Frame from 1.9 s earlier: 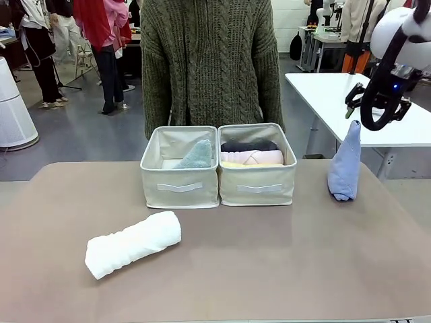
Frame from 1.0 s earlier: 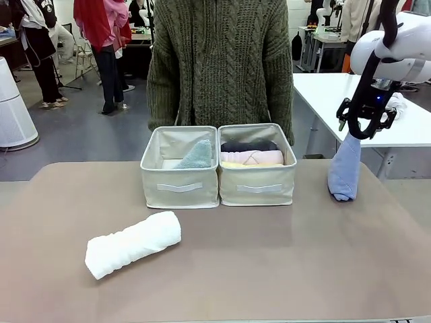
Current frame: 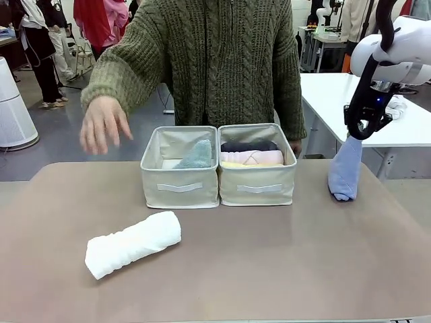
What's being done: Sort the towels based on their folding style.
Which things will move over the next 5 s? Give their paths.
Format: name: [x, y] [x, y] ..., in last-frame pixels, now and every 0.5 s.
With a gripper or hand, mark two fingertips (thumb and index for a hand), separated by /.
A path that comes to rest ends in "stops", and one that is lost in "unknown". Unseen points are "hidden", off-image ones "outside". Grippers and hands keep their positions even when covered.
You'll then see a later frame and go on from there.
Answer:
rolled white towel: [133, 244] [133, 244] [133, 244] [132, 221] [171, 171] [234, 125] [265, 129] [269, 142] [263, 151] [259, 162] [258, 173]
triangle-folded blue towel: [345, 166] [345, 164] [345, 155] [332, 147] [344, 144] [363, 145] hidden hidden hidden [428, 163] [419, 153]
hand on the left: [131, 139]/[117, 145] [137, 211]/[129, 241] [142, 225]/[140, 251] [140, 209]/[134, 228] [178, 160]/[176, 178] [240, 114]/[244, 132] [268, 119]/[275, 136] [268, 134]/[276, 150] [263, 145]/[270, 161] [260, 153]/[264, 169] [263, 162]/[264, 177]
hand on the right: [291, 154]/[296, 159] [286, 146]/[290, 151] [284, 143]/[287, 148] [285, 146]/[288, 151] [289, 149]/[293, 155] [300, 148]/[303, 153] [300, 128]/[303, 134] [264, 118]/[265, 128] [250, 141]/[254, 151] [252, 147]/[259, 157] [256, 153]/[266, 163]
robot's right gripper: [355, 139]/[355, 139] [357, 136]/[352, 135] [356, 122]/[350, 121] [337, 102]/[330, 102] [332, 100]/[325, 100] outside outside outside outside outside outside

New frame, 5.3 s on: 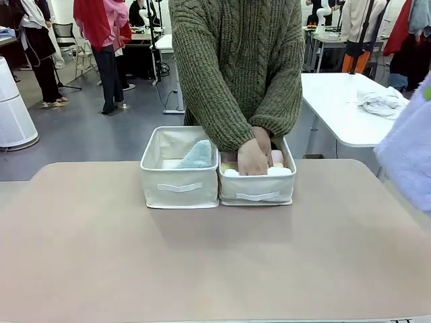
triangle-folded blue towel: [414, 147] [374, 139] [355, 138] [349, 137] [334, 129] [287, 113] [242, 103] [226, 101] [204, 101] [186, 111] [186, 121]
hand on the left: [265, 168]/[263, 182] [263, 164]/[263, 176] [255, 138]/[260, 148] [212, 116]/[219, 126] [174, 110]/[178, 121] outside outside outside outside outside outside
hand on the right: [259, 157]/[271, 167] [259, 155]/[271, 164] [273, 126]/[278, 136] [285, 128]/[287, 135] [286, 148]/[290, 153] outside outside outside [292, 155]/[297, 160] stops
robot's right gripper: outside/[428, 98] [382, 95]/[375, 94] [352, 98]/[346, 97] [353, 96]/[347, 95] [352, 96]/[346, 95] [271, 70]/[268, 71] [228, 75]/[225, 77] [227, 75]/[225, 77] [191, 71]/[190, 73] [178, 83]/[178, 86] [176, 97]/[175, 99]

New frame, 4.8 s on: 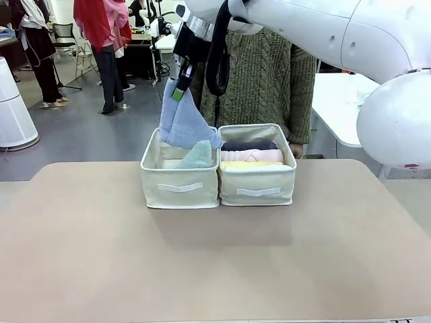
triangle-folded blue towel: [186, 120] [185, 121] [182, 123] [176, 120] [178, 123] [180, 137] [179, 145] [178, 147] [178, 149] [178, 152] [177, 154]
robot's right gripper: [177, 95]/[177, 98] [176, 96]/[175, 98] [170, 102]/[170, 104] [165, 91]/[164, 94] [169, 98]/[168, 101] [173, 115]/[173, 118] [175, 127]/[174, 129] [173, 130]/[172, 132] [172, 133]/[171, 135] [171, 135]/[170, 137] [171, 142]/[170, 144]

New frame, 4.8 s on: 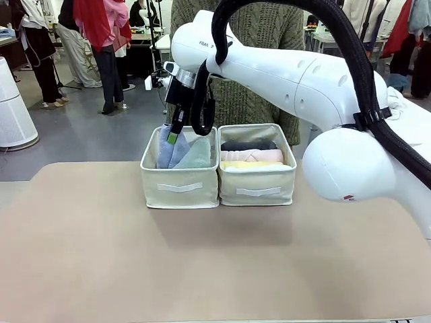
robot's right gripper: [171, 140]/[171, 142] [171, 142]/[170, 144] [170, 140]/[169, 146] [167, 127]/[166, 138] [169, 127]/[168, 139] [169, 127]/[168, 139] [181, 122]/[175, 131] [215, 108]/[195, 113] [250, 110]/[225, 112] [287, 120]/[263, 126] [320, 122]/[299, 137]

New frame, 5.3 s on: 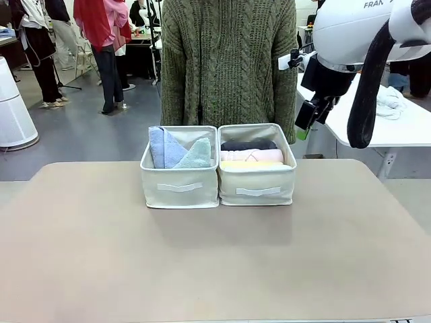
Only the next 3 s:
robot's right gripper: [320, 123]/[301, 138] [322, 123]/[302, 138] [339, 104]/[331, 115] [414, 97]/outside outside outside outside

